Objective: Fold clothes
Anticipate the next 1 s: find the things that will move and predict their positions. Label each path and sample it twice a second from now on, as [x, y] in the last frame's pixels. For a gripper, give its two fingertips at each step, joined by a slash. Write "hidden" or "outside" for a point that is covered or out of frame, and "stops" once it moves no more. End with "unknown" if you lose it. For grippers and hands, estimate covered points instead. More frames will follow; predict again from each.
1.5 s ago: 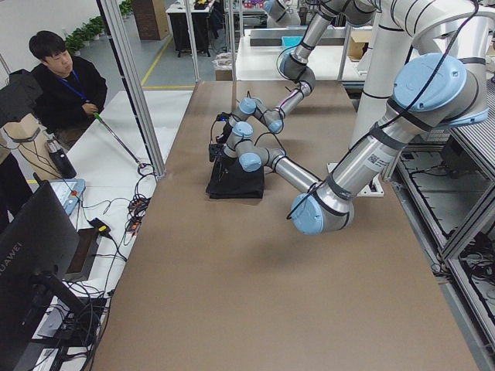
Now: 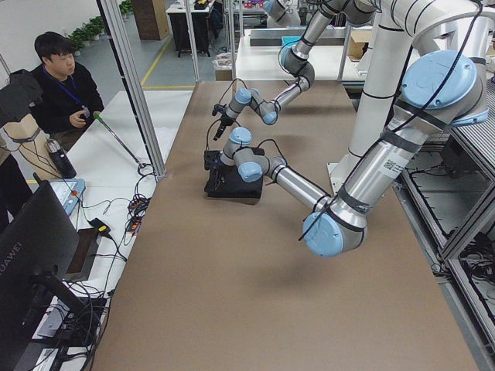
left gripper: [214, 191]/[216, 189] [202, 235]/[205, 232] [183, 308]/[186, 305]
right gripper: [214, 141]/[216, 138] [227, 119]/[229, 117] [250, 81]/[252, 80]

